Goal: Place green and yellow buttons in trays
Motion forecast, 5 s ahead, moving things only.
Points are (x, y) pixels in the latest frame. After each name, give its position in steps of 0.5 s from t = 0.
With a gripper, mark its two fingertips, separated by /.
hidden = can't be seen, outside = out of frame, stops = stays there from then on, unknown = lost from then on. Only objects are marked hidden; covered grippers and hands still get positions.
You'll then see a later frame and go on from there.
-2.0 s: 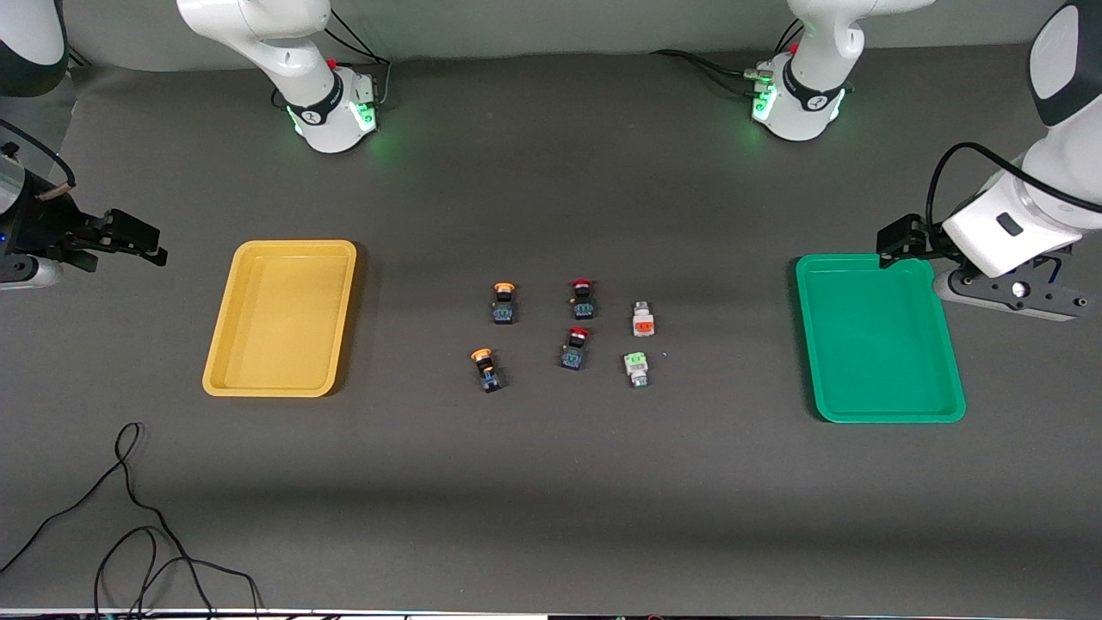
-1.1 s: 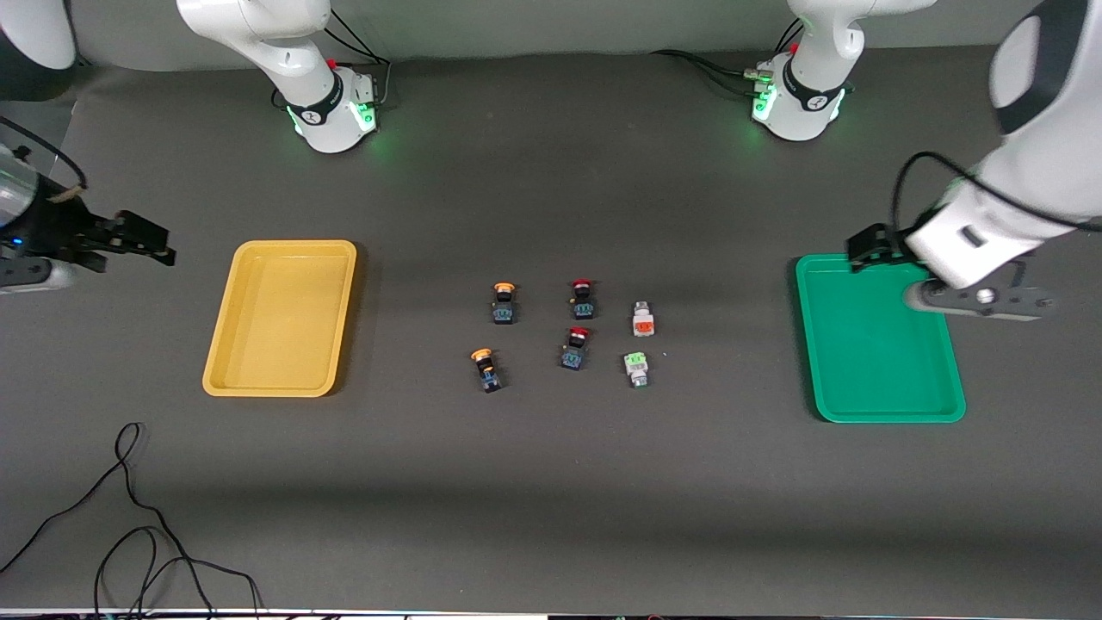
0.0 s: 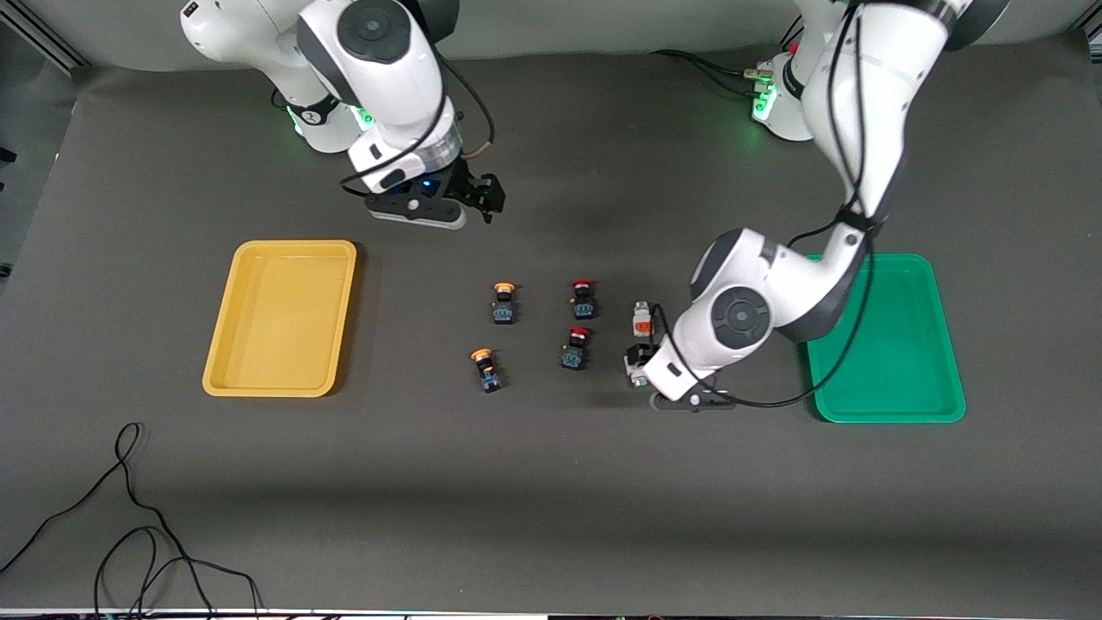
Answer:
yellow-capped black button: (503, 303) (503, 303) hidden hidden hidden hidden (268, 328) (254, 335) (261, 341) stops
white and green button: (635, 367) hidden hidden hidden hidden (911, 363) (916, 369) hidden (895, 351) (895, 351) hidden
robot's left gripper: (642, 362)/(690, 362) (610, 370)/(654, 368) (620, 373)/(644, 372) (639, 365)/(660, 364) (806, 335)/(833, 339) (913, 358)/(937, 367) (889, 361)/(910, 370) (900, 361)/(921, 368) (881, 356)/(902, 358) (878, 350)/(923, 355) (785, 323)/(839, 323)
robot's right gripper: (431, 211)/(485, 220) (462, 267)/(510, 275) (475, 302)/(518, 308) (486, 310)/(513, 314) (486, 310)/(505, 312) (379, 326)/(402, 324) (231, 347)/(252, 342) (252, 348)/(272, 342) (236, 362)/(278, 348) (288, 360)/(338, 349) (406, 360)/(456, 348)

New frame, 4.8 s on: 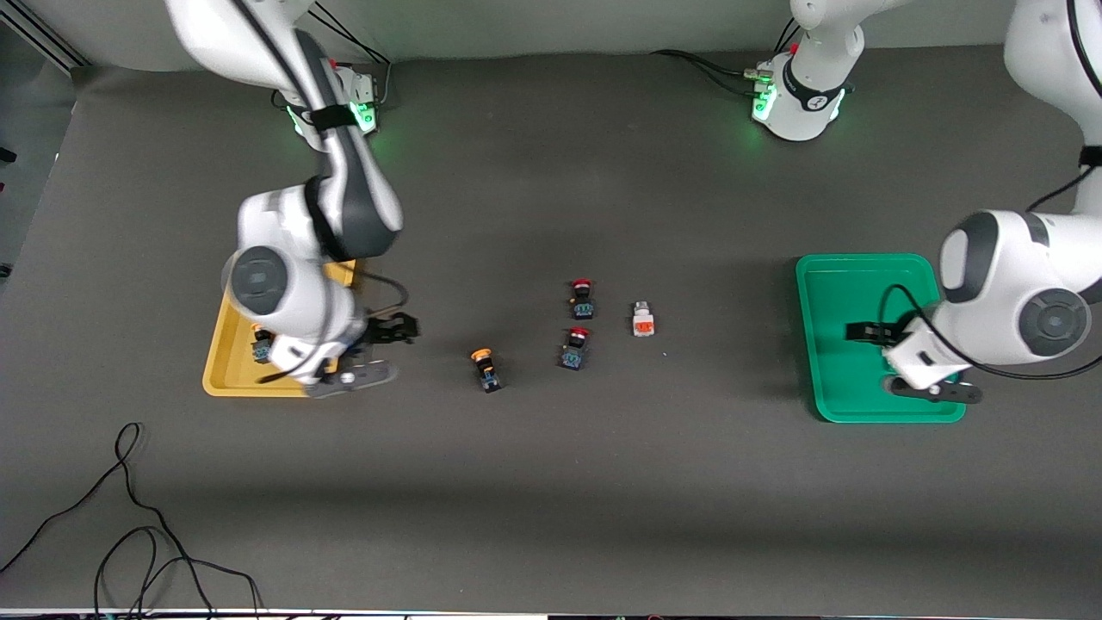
yellow-capped black button: (487, 369) (487, 369) (487, 369) hidden hidden hidden (352, 340) (308, 341) (314, 337) stops
white and orange button: (642, 319) (642, 319) (642, 319) hidden hidden hidden hidden hidden (883, 334) (865, 335) (851, 338)
robot's left gripper: (850, 336)/(902, 341) (707, 309)/(760, 305) (632, 314)/(679, 313) (624, 313)/(668, 312) (624, 323)/(662, 322) (630, 326)/(650, 324) (693, 312)/(715, 311) (834, 301)/(859, 307) (879, 324)/(901, 332) (855, 333)/(876, 340) (837, 337)/(856, 344)
robot's right gripper: (357, 352)/(408, 340) (435, 372)/(484, 363) (455, 391)/(500, 383) (468, 391)/(504, 384) (476, 389)/(492, 386) (427, 369)/(445, 367) (336, 360)/(354, 359) (294, 355)/(311, 354) (308, 350)/(323, 348) (284, 360)/(327, 354) (269, 369)/(317, 360)

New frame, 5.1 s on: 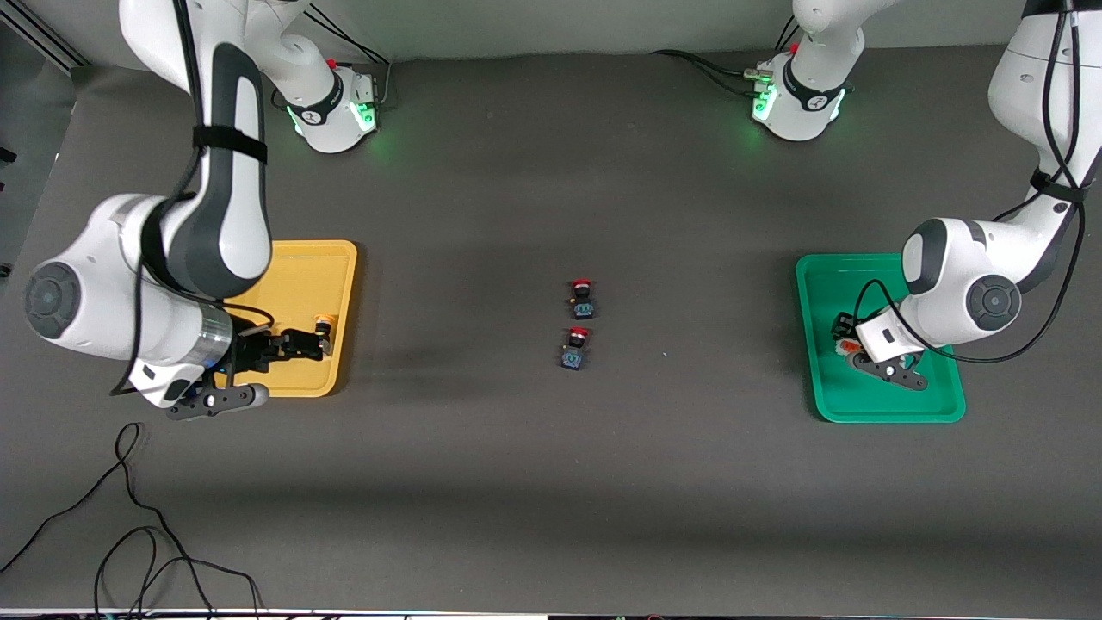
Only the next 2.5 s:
robot's left gripper: (836, 337)/(860, 346) (862, 319)/(913, 333) (934, 227)/(1011, 240) (919, 234)/(992, 249) (909, 232)/(984, 246) (894, 224)/(967, 236)
robot's right gripper: (267, 365)/(317, 355) (229, 327)/(287, 316) (155, 309)/(217, 298) (120, 287)/(182, 278) (105, 269)/(166, 264) (91, 269)/(155, 265)

